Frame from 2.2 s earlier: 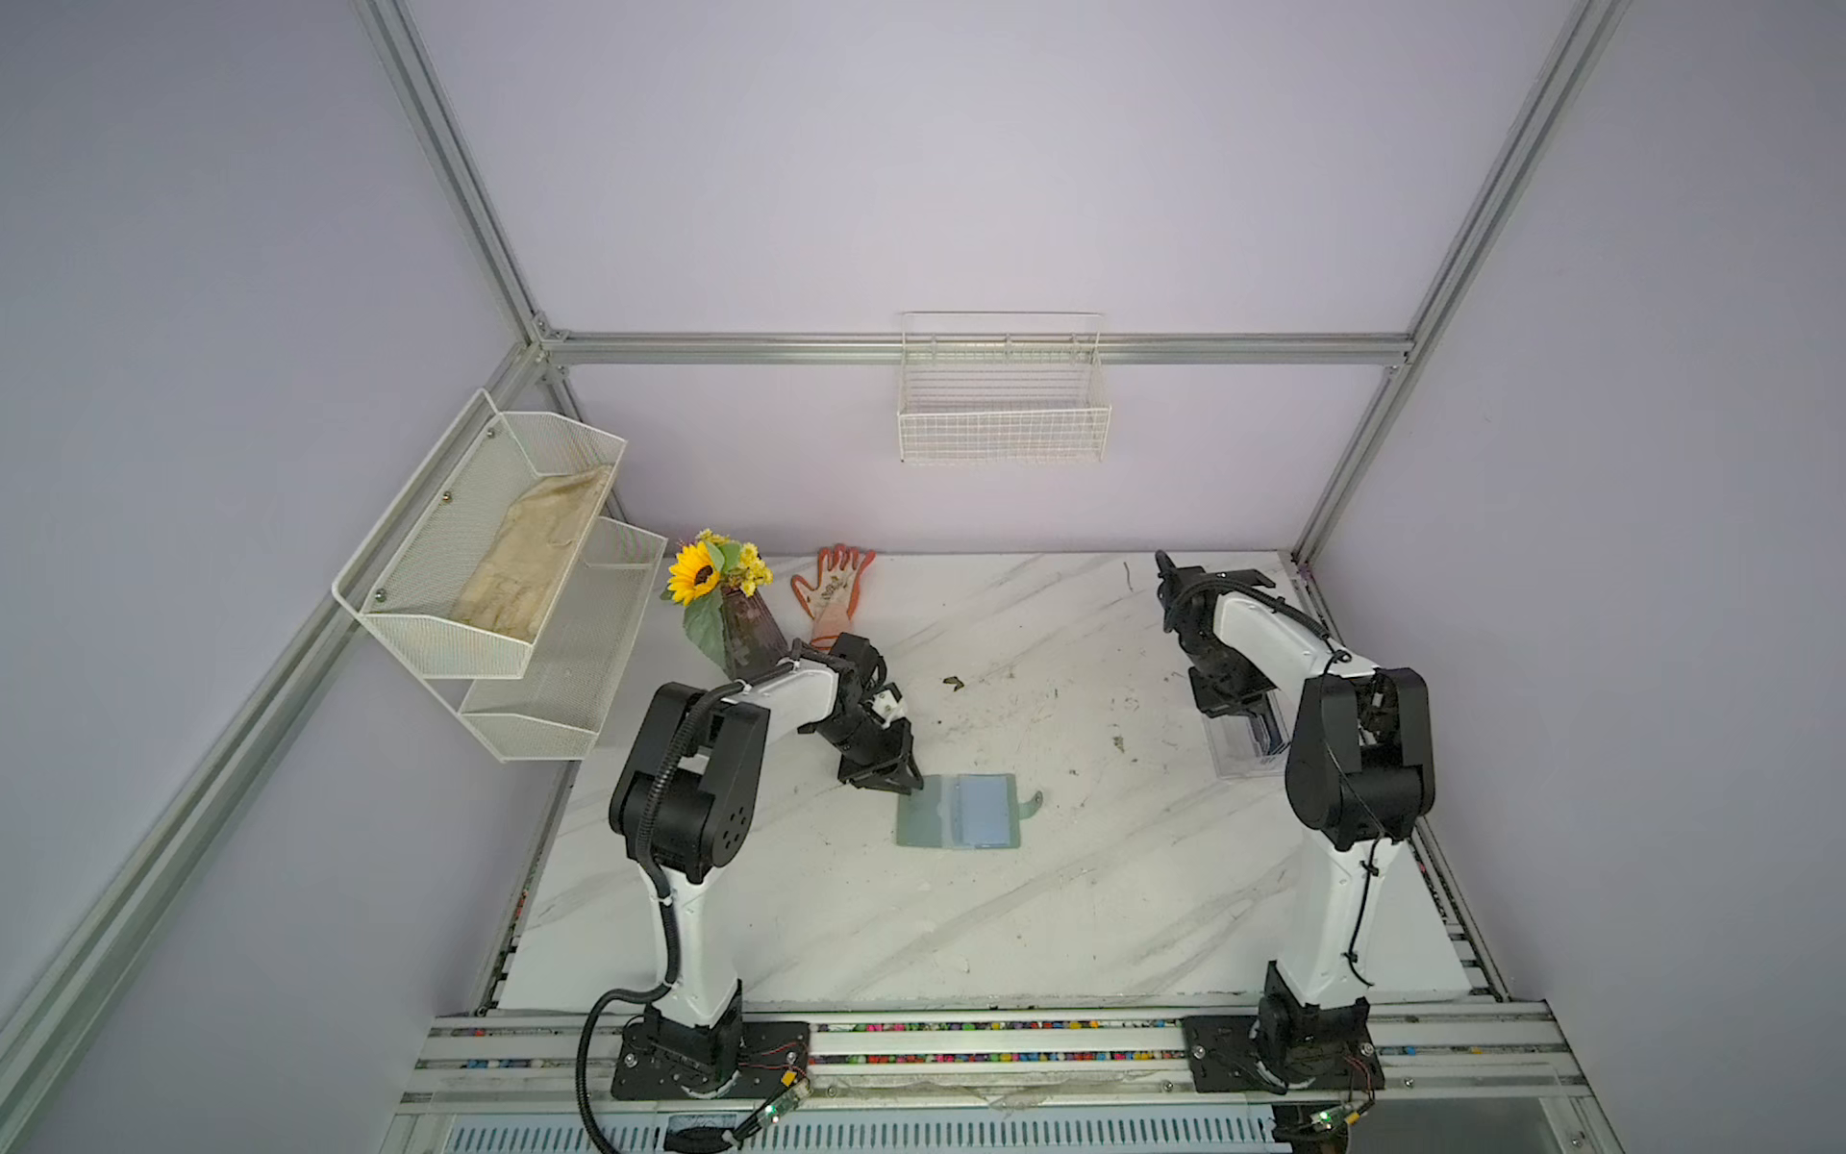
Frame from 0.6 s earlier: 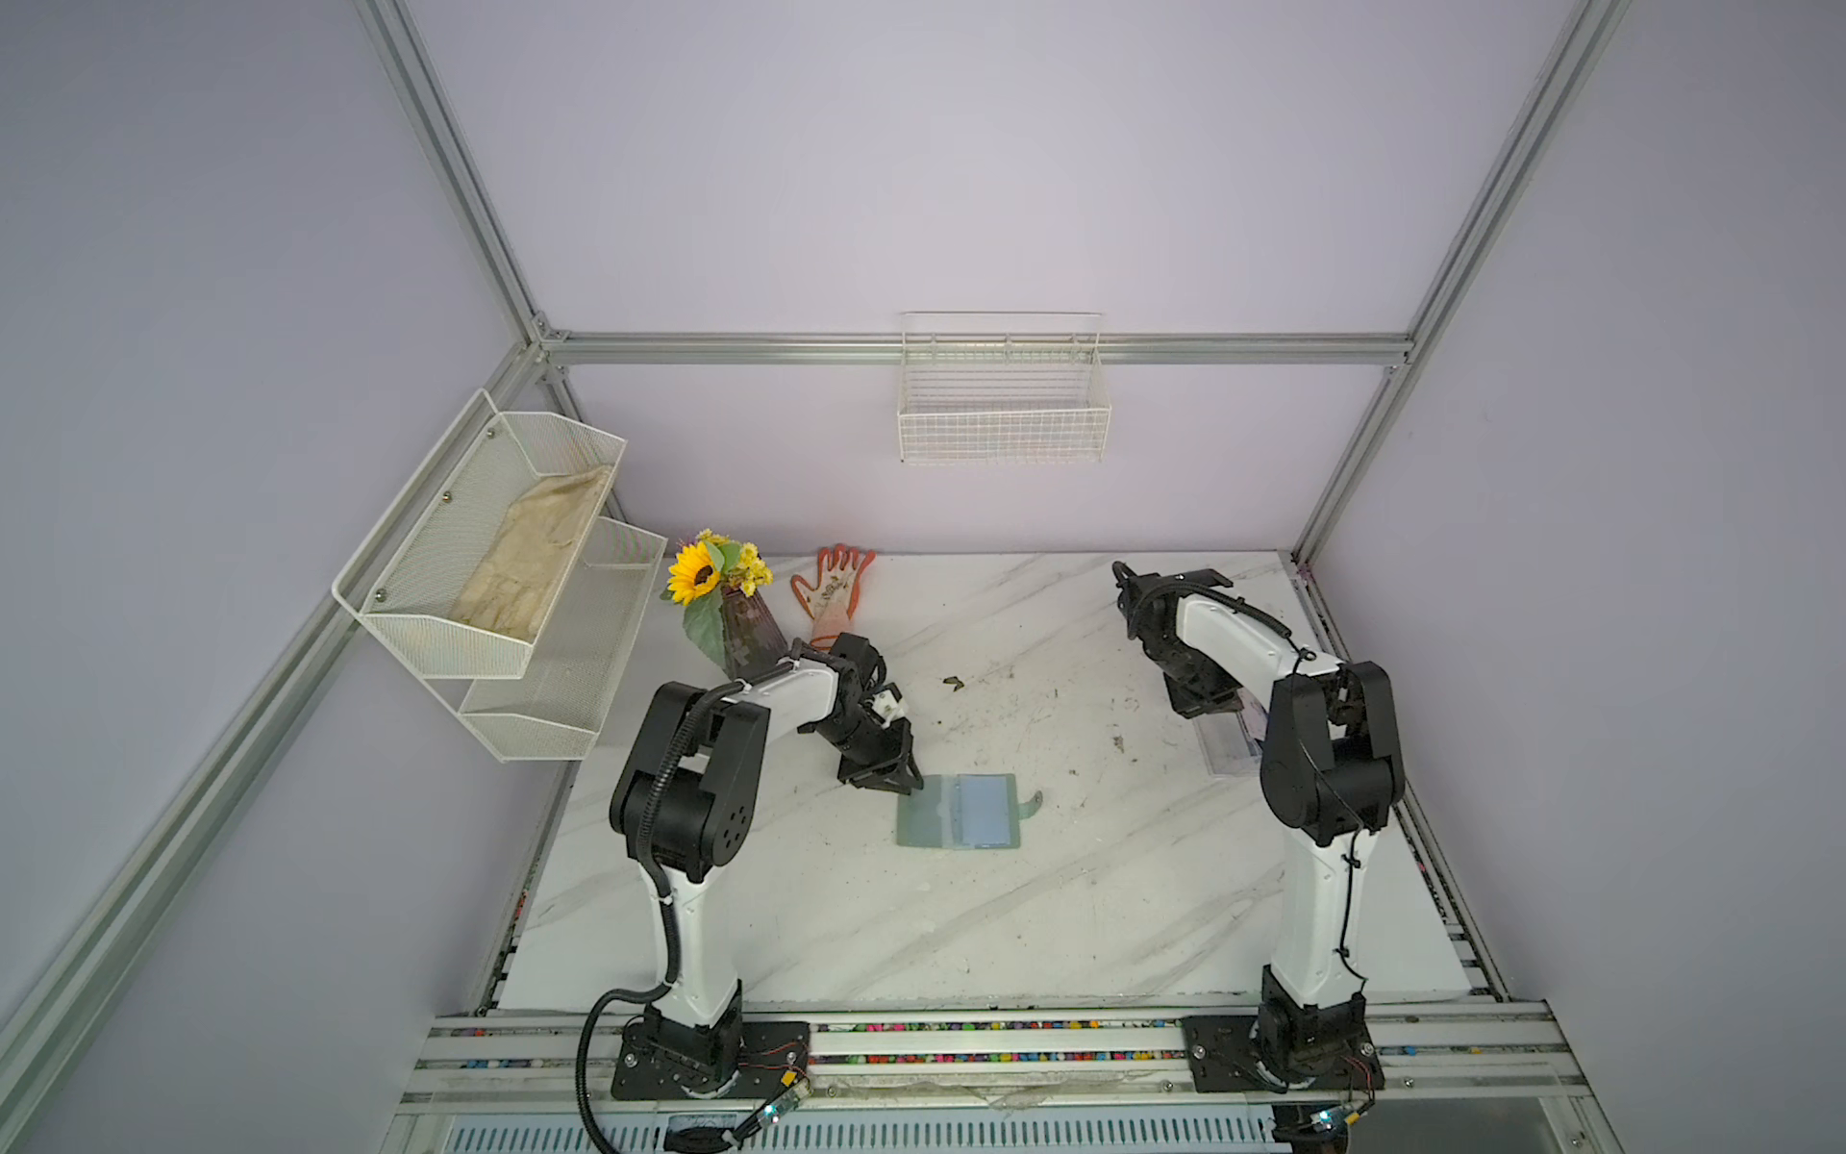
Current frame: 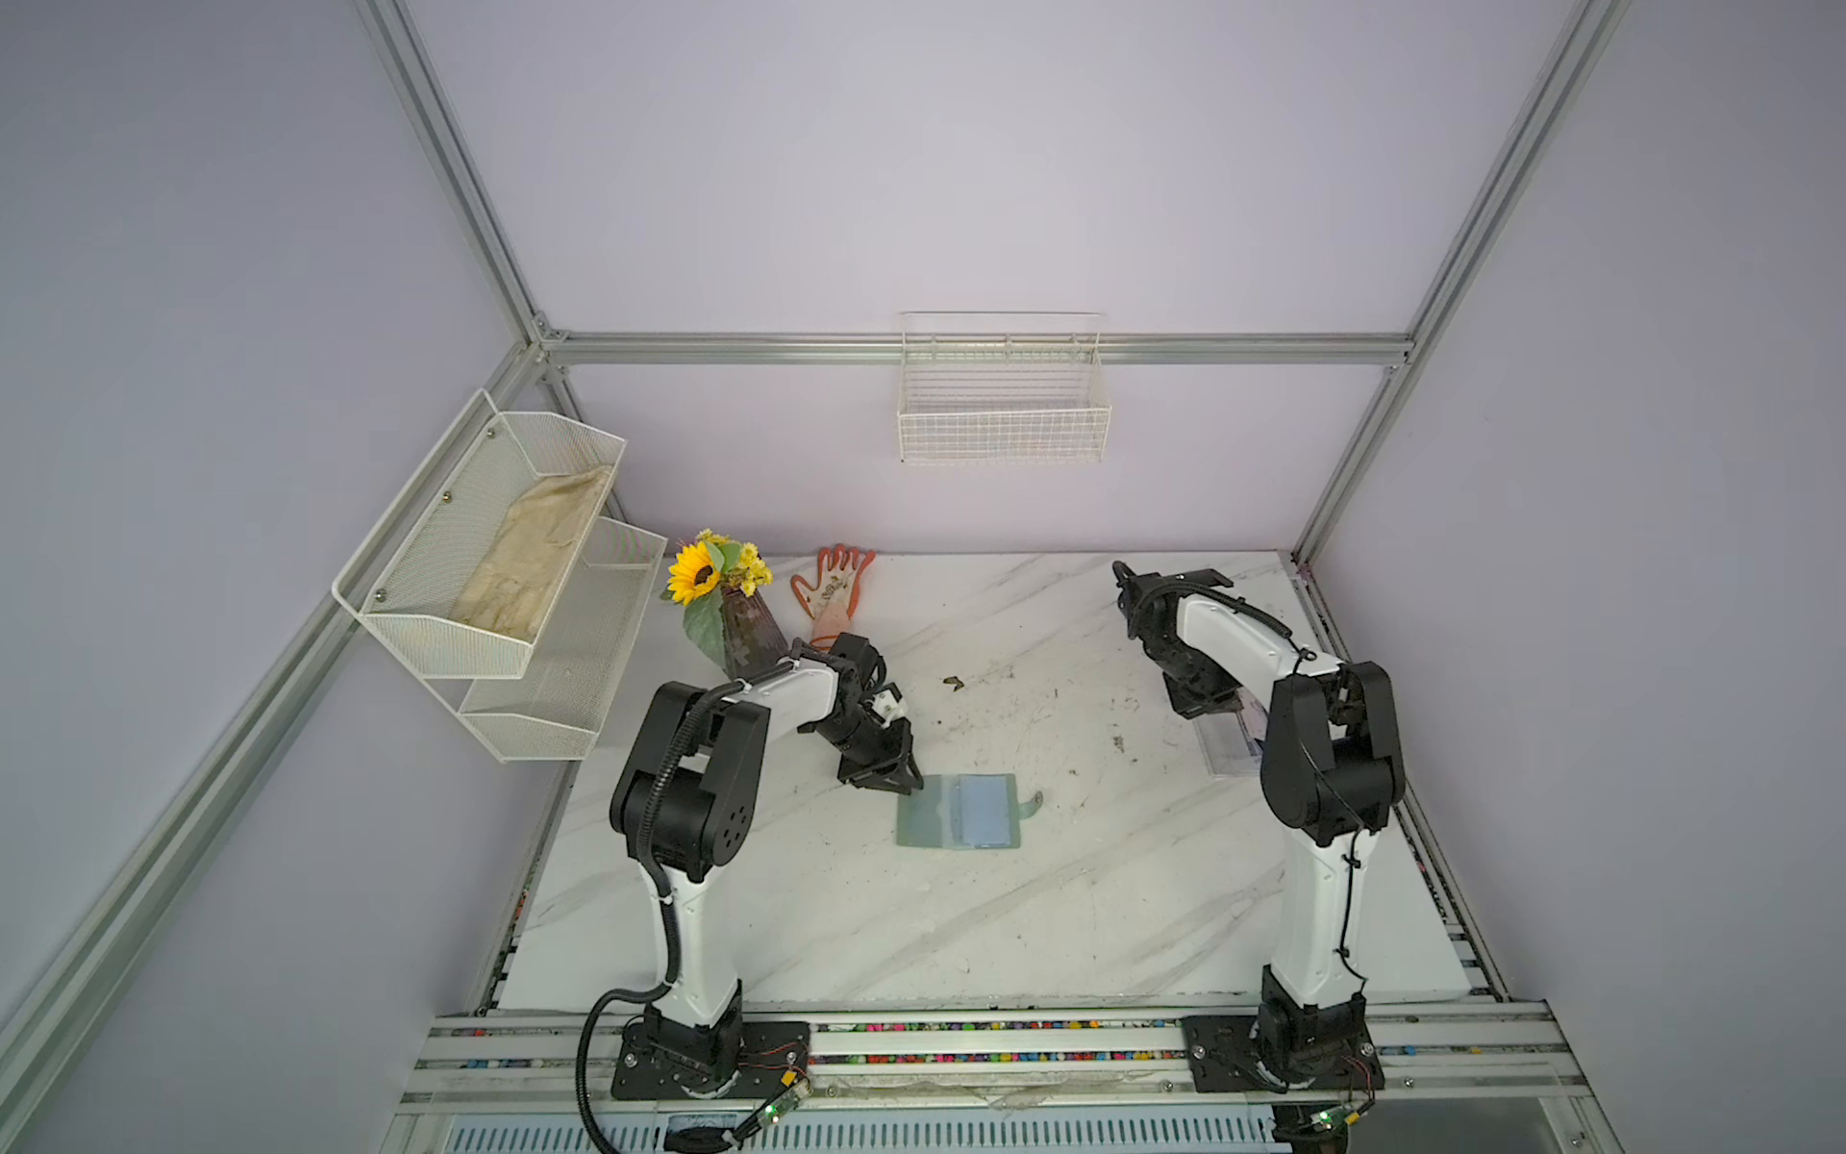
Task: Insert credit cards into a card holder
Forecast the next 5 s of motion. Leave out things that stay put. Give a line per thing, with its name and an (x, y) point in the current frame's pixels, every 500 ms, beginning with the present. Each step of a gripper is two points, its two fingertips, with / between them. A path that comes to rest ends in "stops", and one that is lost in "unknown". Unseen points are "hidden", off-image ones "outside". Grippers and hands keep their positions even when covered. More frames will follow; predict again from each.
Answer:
black credit card: hidden (1255, 727) (1255, 727) (1252, 727) (1249, 724) (1238, 713) (1202, 692) (1146, 687) (1064, 751) (990, 805) (975, 808)
robot's right gripper: (1236, 707)/(1236, 707) (1239, 709)/(1239, 709) (1238, 713)/(1238, 713) (1237, 711)/(1237, 711) (1245, 706)/(1245, 706) (1259, 700)/(1259, 700) (1246, 697)/(1246, 697) (1137, 685)/(1137, 685) (1061, 769)/(1061, 769) (999, 809)/(999, 809) (983, 813)/(983, 813)

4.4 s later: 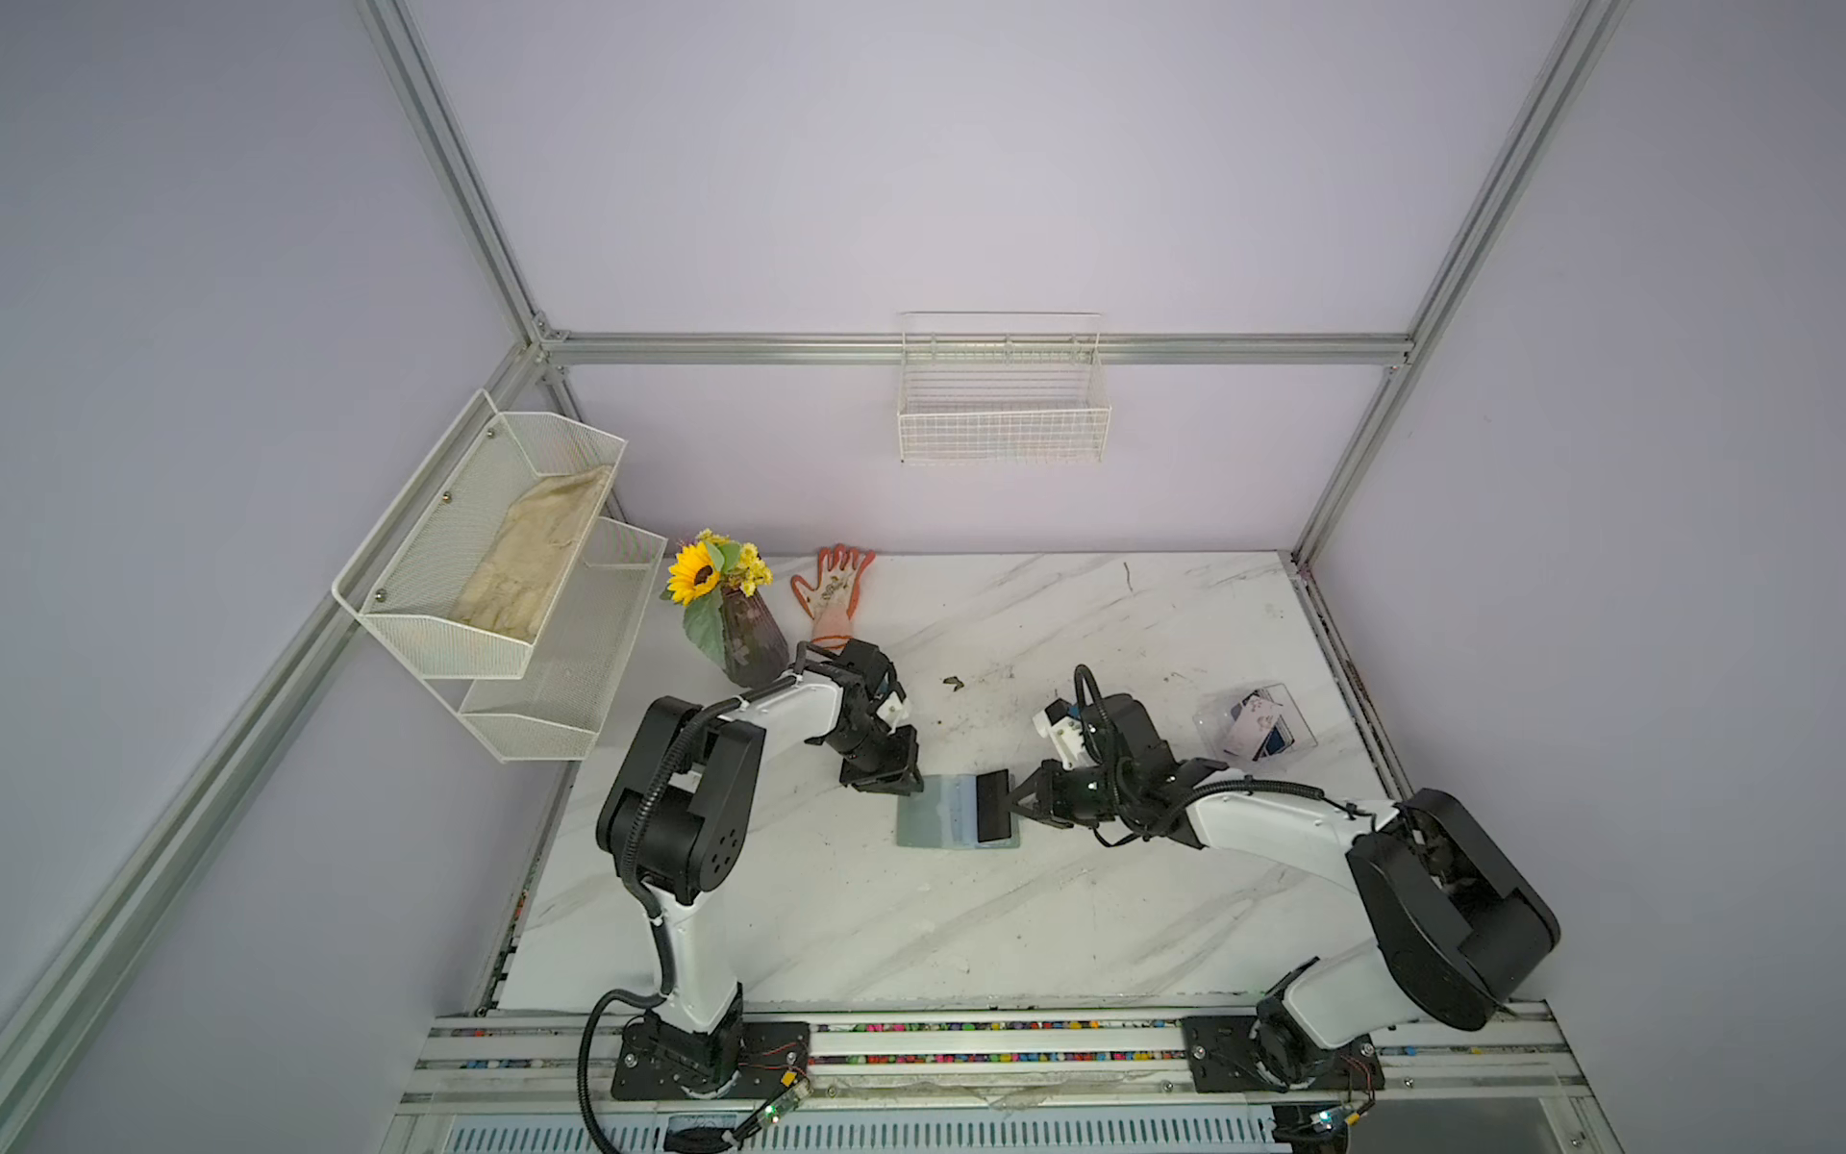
black credit card: (992, 805) (977, 808) (963, 810) (959, 804) (954, 805) stops
robot's right gripper: (1006, 804)/(1006, 804) (983, 811)/(983, 811) (977, 810)/(977, 810) (973, 804)/(973, 804) (969, 810)/(969, 810) stops

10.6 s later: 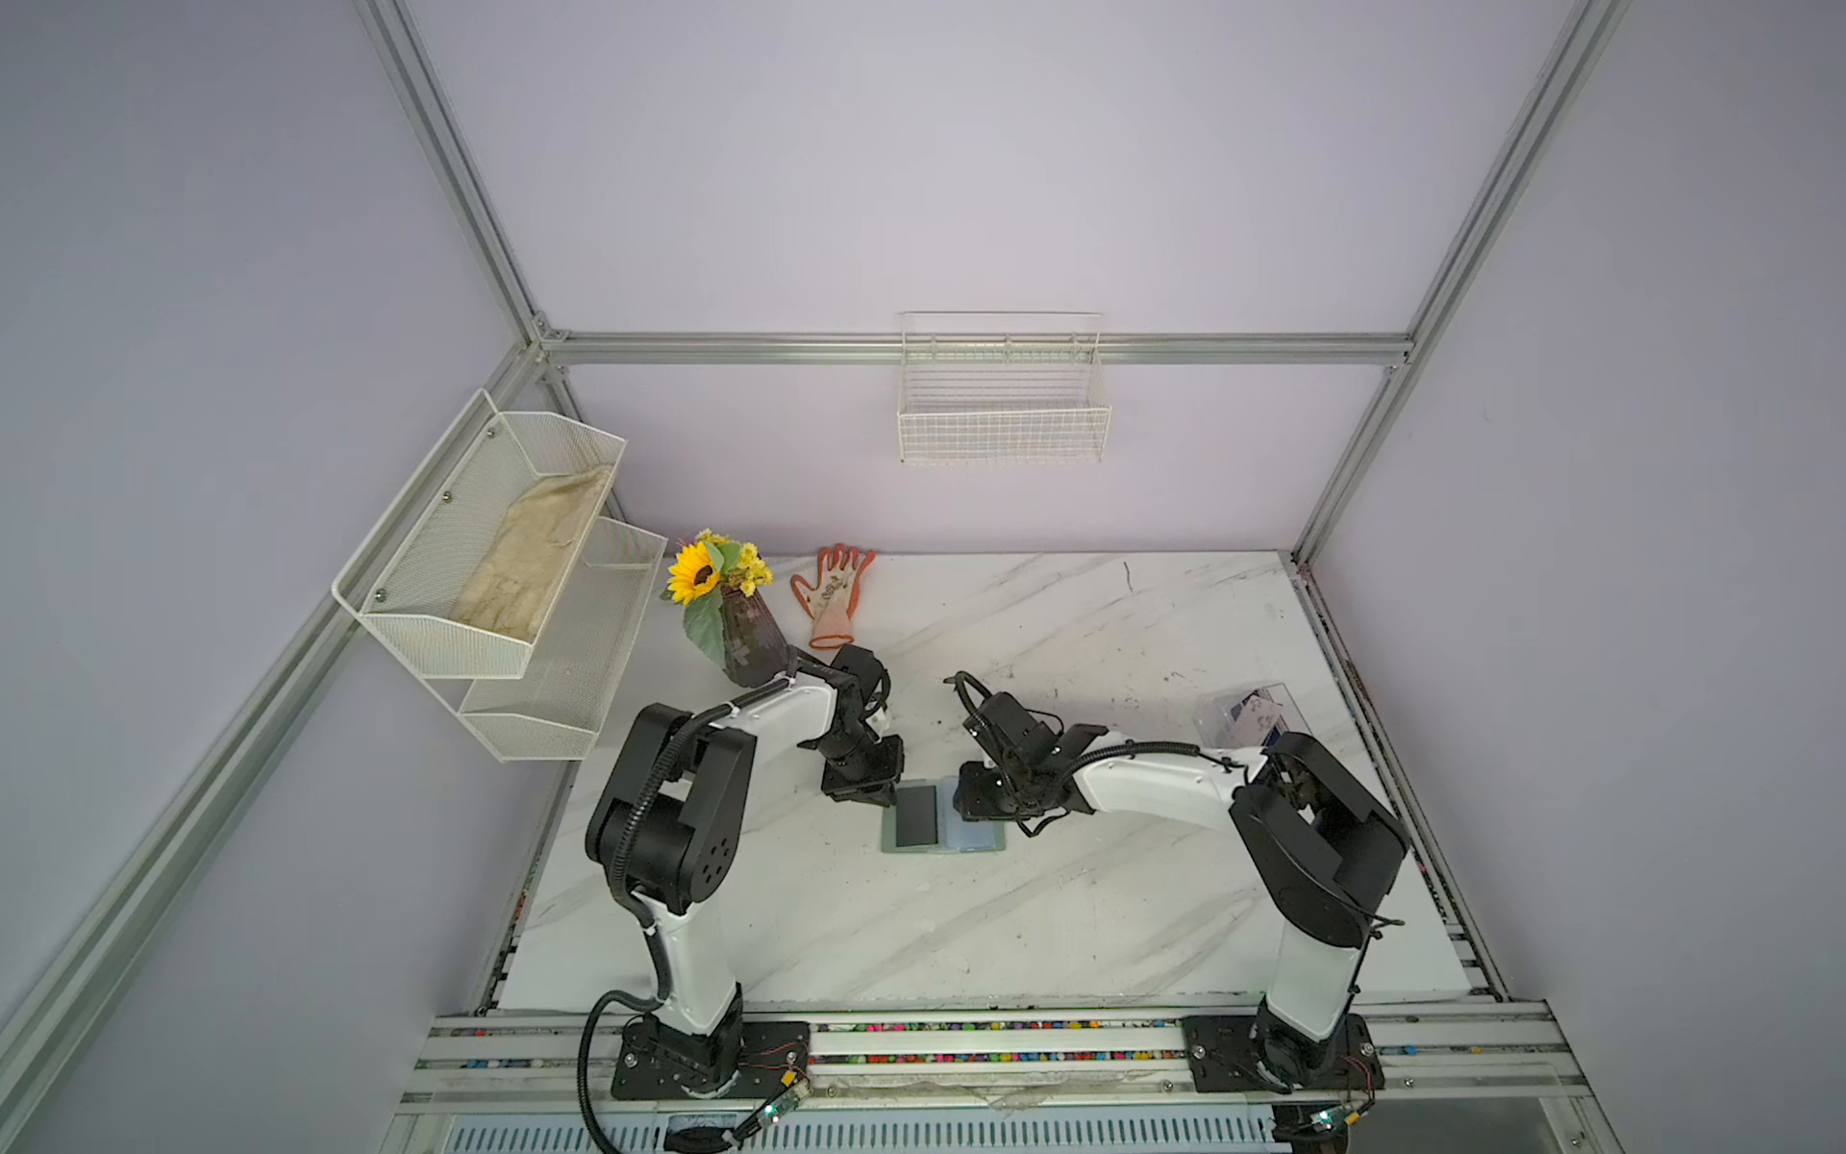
robot's right gripper: (956, 804)/(983, 804) (958, 801)/(986, 800) (934, 802)/(960, 802) (916, 810)/(941, 810) (921, 810)/(937, 810) (902, 810)/(917, 809) (904, 811)/(919, 811) (904, 803)/(921, 802) (921, 829)/(939, 828) (942, 802)/(961, 802) (1129, 701)/(1166, 712)

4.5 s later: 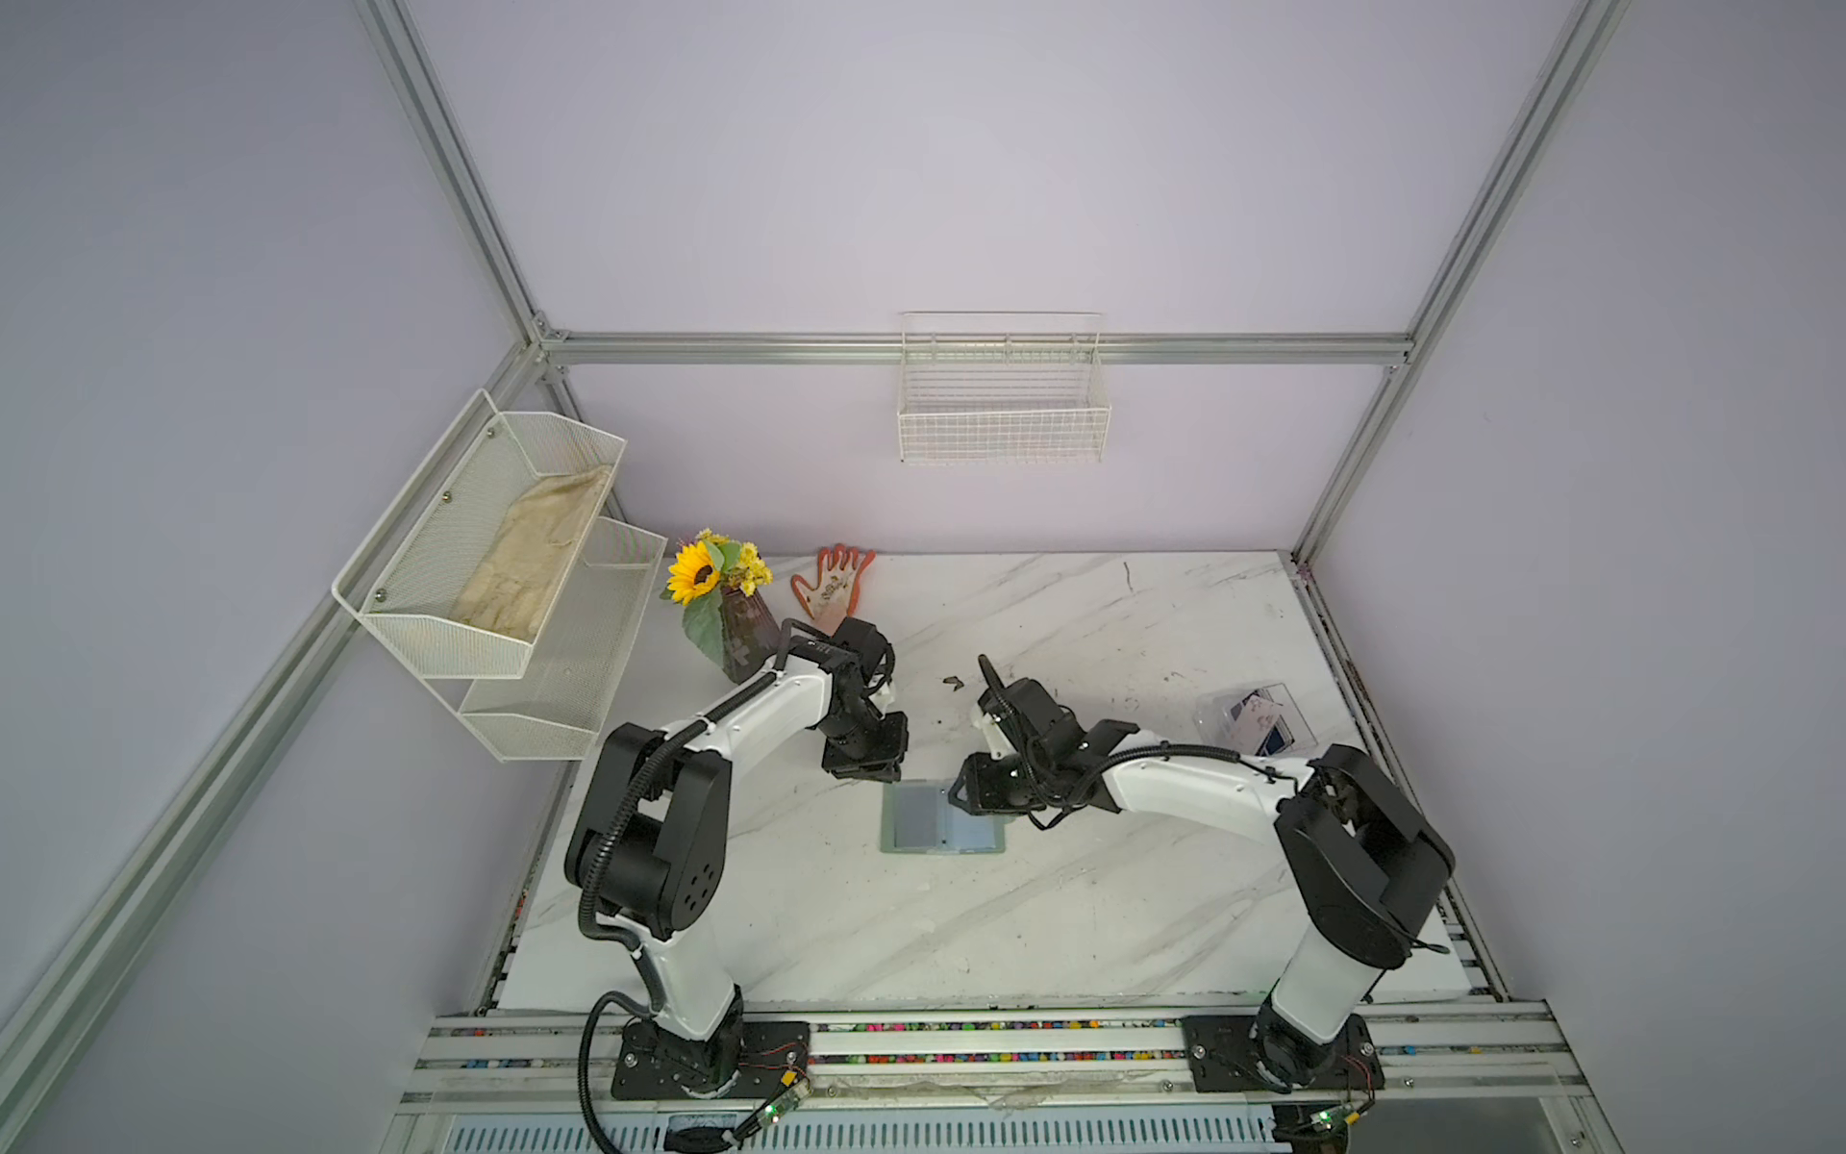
robot's right gripper: (950, 797)/(970, 798) (1145, 703)/(1181, 714) (1266, 728)/(1303, 739) (1252, 734)/(1282, 741) (1241, 738)/(1266, 743) (1246, 725)/(1262, 729) (1256, 721)/(1286, 730) (1257, 717)/(1278, 724) stops

